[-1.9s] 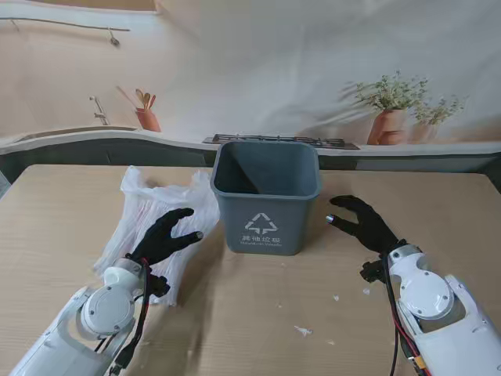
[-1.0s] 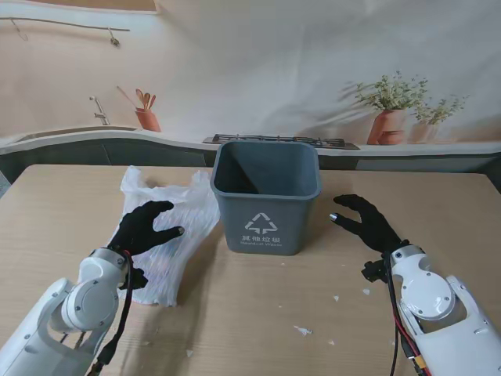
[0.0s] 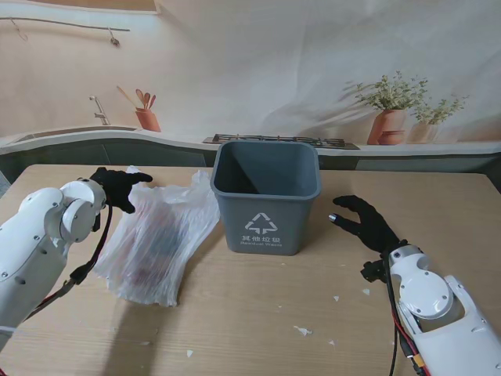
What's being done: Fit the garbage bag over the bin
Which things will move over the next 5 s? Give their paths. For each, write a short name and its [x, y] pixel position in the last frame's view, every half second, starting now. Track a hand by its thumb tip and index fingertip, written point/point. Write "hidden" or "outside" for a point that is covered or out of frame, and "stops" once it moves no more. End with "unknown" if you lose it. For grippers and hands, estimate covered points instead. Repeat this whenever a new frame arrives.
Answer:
white plastic garbage bag: [157, 233] [157, 234] [156, 250] [153, 251] [152, 243] [143, 219] [134, 179] [153, 132] [190, 89] [225, 78] [250, 81]
left hand: [133, 211]/[151, 179] [138, 210]/[155, 183] [143, 215]/[151, 196] [142, 211]/[151, 194] [134, 195]/[143, 182] [121, 168]/[131, 154] [112, 120]/[127, 106] [114, 70]/[126, 52] [141, 9]/[147, 0] [177, 5]/[183, 0] [203, 2]/[208, 0]

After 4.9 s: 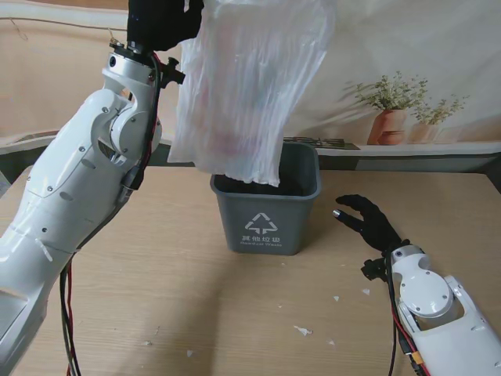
white plastic garbage bag: [249, 80] [256, 83] [275, 87] [274, 97] [275, 108] [277, 117] [272, 119] [268, 122] [271, 133] [276, 148] [274, 159]
left hand: [200, 0]/[206, 0] [212, 10]/[216, 0] [230, 19]/[236, 0] [234, 30]/[239, 11] [242, 46]/[247, 27] [247, 61]/[253, 44] [233, 62]/[240, 44] [226, 67]/[233, 50] [238, 83]/[248, 70] [250, 115]/[263, 105] [248, 145]/[263, 136]

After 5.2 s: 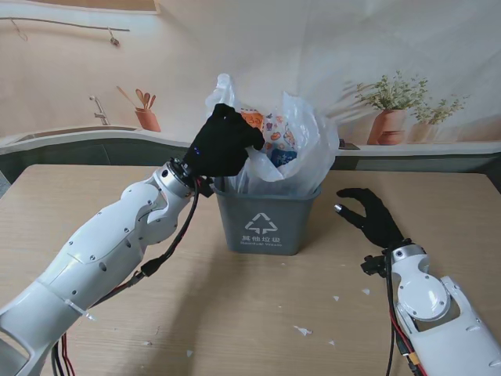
white plastic garbage bag: [272, 162] [268, 167] [266, 168] [266, 168] [266, 168] [266, 168] [266, 168] [267, 169] [269, 170] [269, 171] [267, 175]
left hand: [246, 154]/[261, 146] [240, 163]/[256, 155] [240, 163]/[255, 156] [238, 165]/[255, 157] [237, 165]/[254, 158] [236, 165]/[253, 159] [236, 164]/[250, 157] [235, 165]/[248, 158] [232, 167]/[244, 160] [224, 171]/[234, 165] [220, 184]/[229, 177]
right hand: [336, 207]/[337, 193] [350, 197]/[348, 164] [315, 225]/[300, 179] [279, 231]/[258, 187] [276, 222]/[251, 186] [274, 216]/[250, 185] [293, 197]/[275, 173] [318, 182]/[303, 168] [326, 182]/[313, 170] [328, 183]/[316, 172] [329, 188]/[318, 177]

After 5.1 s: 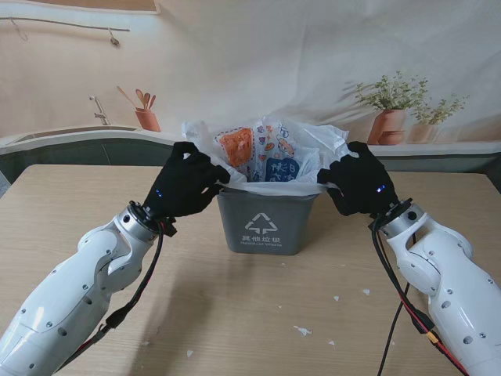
white plastic garbage bag: [267, 175] [265, 177] [266, 179] [268, 182] [265, 186] [265, 188] [266, 190] [264, 186] stops
left hand: [219, 187]/[228, 180] [216, 201]/[223, 193] [212, 212]/[220, 205] [213, 221]/[221, 214] [208, 227]/[216, 219] [206, 227]/[214, 220] stops
right hand: [329, 190]/[318, 179] [329, 194]/[320, 184] [332, 194]/[323, 184] [337, 203]/[326, 194] [333, 213]/[322, 202] [331, 230]/[320, 202] [334, 221]/[326, 193] [334, 209]/[330, 177] [323, 212]/[318, 170] [290, 233]/[280, 192] [275, 232]/[265, 195]

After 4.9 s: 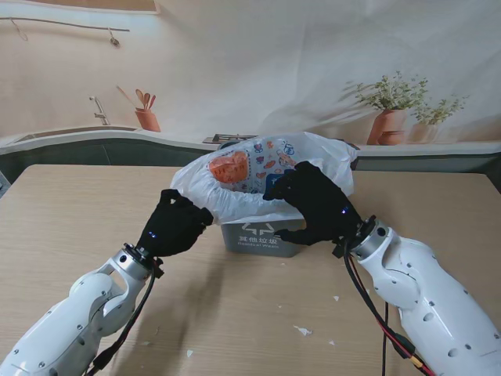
left hand: [204, 226]/[211, 221] [204, 226]/[211, 221] [204, 226]/[211, 221] [204, 223]/[209, 205] [204, 220]/[207, 189] [204, 209]/[205, 173] [203, 186]/[204, 157] [202, 164]/[202, 141] [204, 172]/[205, 141] [212, 172]/[214, 145] [209, 157]/[210, 139]
right hand: [276, 233]/[264, 197] [274, 223]/[268, 189] [272, 219]/[267, 191] [274, 215]/[268, 191] [277, 211]/[270, 192] [279, 209]/[271, 192] [280, 210]/[271, 192] [280, 210]/[271, 193] [279, 210]/[270, 193] stops

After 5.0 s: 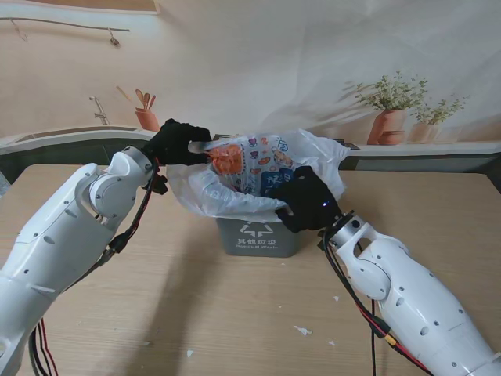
left hand: [209, 157]/[210, 139] [206, 143]/[205, 132] [209, 146]/[205, 136] [206, 154]/[207, 145] [200, 156]/[198, 140] [194, 143]/[188, 121] [216, 177]/[228, 148] [212, 220]/[233, 183] [214, 219]/[229, 195] [216, 213]/[225, 193] [217, 211]/[226, 193]
right hand: [276, 211]/[267, 194] [274, 213]/[265, 195] [272, 214]/[264, 196] [272, 214]/[263, 196] [271, 215]/[261, 197] [269, 215]/[260, 197] [268, 215]/[258, 197] [268, 216]/[258, 198] [268, 218]/[258, 198] [268, 226]/[258, 193] [276, 206]/[266, 172]

